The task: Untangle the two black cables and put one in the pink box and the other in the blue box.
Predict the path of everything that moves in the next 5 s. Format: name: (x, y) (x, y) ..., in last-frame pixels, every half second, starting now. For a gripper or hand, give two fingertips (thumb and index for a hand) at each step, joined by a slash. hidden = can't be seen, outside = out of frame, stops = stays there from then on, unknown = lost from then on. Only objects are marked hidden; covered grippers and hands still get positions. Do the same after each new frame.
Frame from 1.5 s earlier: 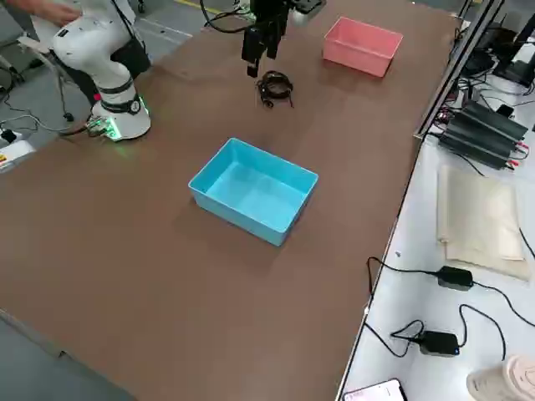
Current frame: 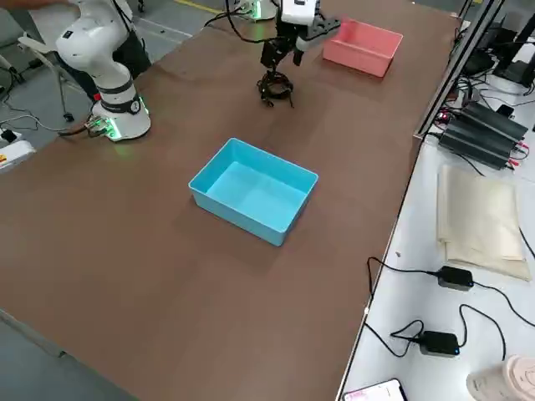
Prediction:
small black cable: (271, 91) (271, 91) (271, 91) (271, 91) (271, 92) (271, 92) (273, 91) (284, 84) (284, 67) (282, 57) (280, 52)
coiled black cable: (277, 87) (277, 87) (277, 87) (277, 87) (276, 87) (276, 87) (278, 86) (288, 78) (285, 61) (282, 51) (283, 46)
left gripper: (271, 72)/(297, 65) (272, 78)/(295, 74) (273, 84)/(293, 82) (274, 90)/(292, 90) (274, 92)/(287, 92) (274, 94)/(283, 94) (274, 94)/(280, 94) (277, 88)/(282, 88) (280, 75)/(285, 74) (278, 68)/(283, 66) (274, 64)/(279, 62)
right gripper: outside outside outside outside outside outside outside (298, 73)/(308, 75) (295, 62)/(305, 66) (293, 54)/(302, 59) (295, 50)/(302, 54)

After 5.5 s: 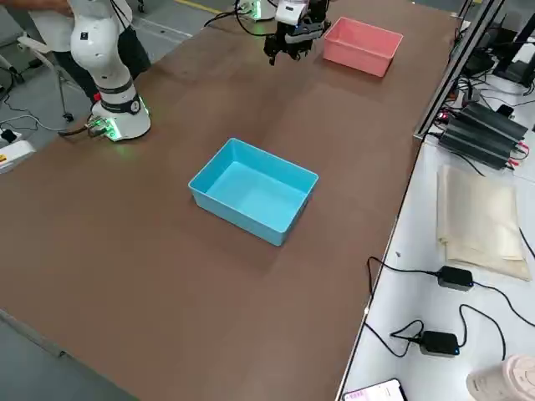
small black cable: (279, 49) (280, 47) (280, 45) (276, 52) (271, 63) (255, 123) (272, 154) (276, 173) (271, 182) (267, 190) (264, 197)
coiled black cable: (291, 45) (292, 44) (294, 42) (304, 45) (316, 48) (342, 26) (349, 25) (354, 30) (358, 40) (361, 48) (361, 48)
left gripper: (271, 63)/(275, 61) (274, 59)/(278, 58) (278, 55)/(282, 54) (273, 62)/(278, 61) (267, 72)/(272, 70) (250, 133)/(255, 131) (265, 162)/(270, 160) (269, 179)/(276, 174) (267, 187)/(276, 176) (266, 190)/(278, 175) (273, 176)/(287, 161)
right gripper: (300, 50)/(305, 52) (301, 49)/(306, 51) (302, 49)/(307, 50) (314, 51)/(318, 53) (329, 55)/(333, 57) (353, 35)/(357, 37) (359, 34)/(364, 36) outside outside outside outside
human hand: (72, 9)/(73, 17) (72, 8)/(72, 16) (71, 8)/(72, 14) (74, 8)/(75, 15) (78, 9)/(79, 17) stops

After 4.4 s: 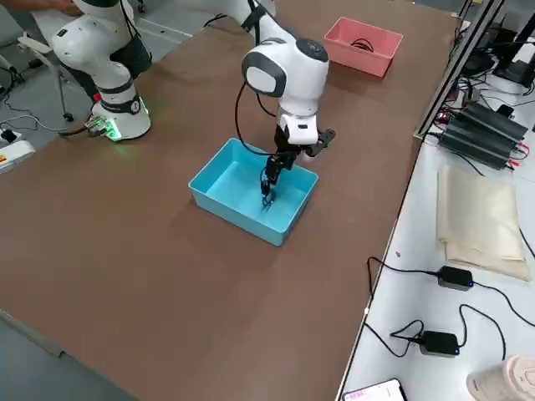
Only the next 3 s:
small black cable: (267, 189) (264, 196) (261, 203) (258, 209) stops
left gripper: (265, 193)/(277, 178) (271, 179)/(285, 164) (278, 164)/(293, 149) (280, 142)/(298, 128) (265, 90)/(286, 76) (252, 54)/(275, 40) (246, 47)/(269, 32)
human hand: (81, 9)/(80, 16) (82, 10)/(80, 17) (82, 11)/(79, 18) (81, 19)/(77, 26) (72, 55)/(69, 62) (66, 77)/(65, 85) (67, 78)/(65, 86)

